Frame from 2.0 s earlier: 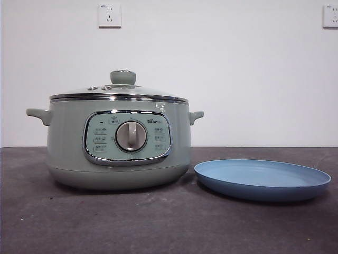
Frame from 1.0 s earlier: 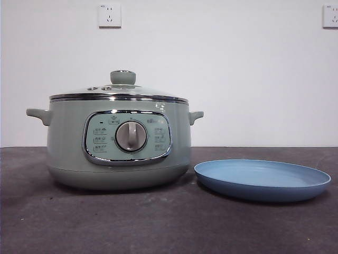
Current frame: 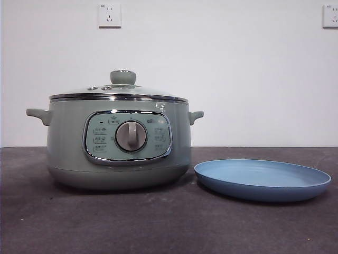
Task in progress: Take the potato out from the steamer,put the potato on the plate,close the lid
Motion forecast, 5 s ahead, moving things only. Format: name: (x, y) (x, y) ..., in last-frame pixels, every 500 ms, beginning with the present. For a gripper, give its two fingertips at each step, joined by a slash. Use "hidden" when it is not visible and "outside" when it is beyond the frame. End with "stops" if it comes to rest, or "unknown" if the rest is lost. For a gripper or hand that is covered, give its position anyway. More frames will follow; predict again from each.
glass steamer lid with knob: (119, 91) (119, 91) (119, 91) (119, 91) (119, 91) (119, 91) (118, 87) (90, 28) hidden hidden hidden
left gripper: outside outside (28, 6)/(55, 0) (83, 38)/(113, 18) (109, 78)/(140, 66) (112, 83)/(140, 81) (111, 78)/(136, 76) (86, 13)/(111, 11) outside outside outside
right gripper: outside outside outside outside outside outside outside (277, 0)/(301, 23) (193, 0)/(224, 32) (122, 32)/(165, 59) (100, 85)/(147, 94)

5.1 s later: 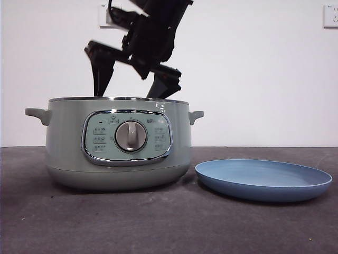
glass steamer lid with knob: hidden hidden hidden hidden hidden (37, 0) (39, 0) (41, 0) (64, 4) (89, 38) (111, 77)
orange-brown potato: hidden hidden hidden (158, 44) (239, 34) (259, 108) (262, 148) (264, 167) stops
left gripper: outside outside outside outside outside outside outside outside outside (87, 23)/(114, 21) (107, 65)/(132, 63)
right gripper: (97, 102)/(144, 104) (102, 126)/(146, 127) (112, 125)/(143, 126) (135, 39)/(172, 42) (215, 33)/(255, 25) (235, 106)/(274, 98) (238, 144)/(275, 140) (240, 165)/(277, 161) (235, 155)/(283, 158) (245, 75)/(294, 85) outside

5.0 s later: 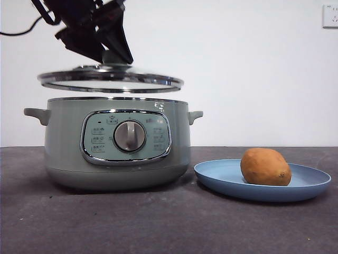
glass steamer lid with knob: (111, 76) (116, 88) (118, 91) stops
left gripper: (107, 64)/(132, 62) (111, 81)/(136, 80) (113, 84)/(138, 82) (111, 84)/(141, 80) outside outside outside outside outside outside outside

